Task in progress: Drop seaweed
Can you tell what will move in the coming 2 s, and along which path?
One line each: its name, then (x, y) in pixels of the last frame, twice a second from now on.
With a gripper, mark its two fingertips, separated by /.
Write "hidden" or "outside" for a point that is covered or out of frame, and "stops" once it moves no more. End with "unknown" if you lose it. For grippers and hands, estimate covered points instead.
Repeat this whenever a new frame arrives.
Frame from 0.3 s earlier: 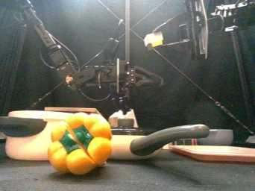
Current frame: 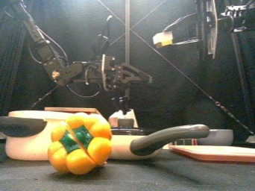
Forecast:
white and yellow block: (163, 39) (163, 47) (163, 55) (162, 67) (161, 73)
left gripper: (152, 80)/(150, 79) (104, 85)/(102, 85) (59, 94)/(57, 95) (29, 114)/(24, 115) (26, 115)/(18, 117)
right gripper: (164, 31)/(167, 44) (165, 39)/(168, 52) (165, 47)/(169, 60) (164, 60)/(169, 71) (163, 67)/(169, 77)

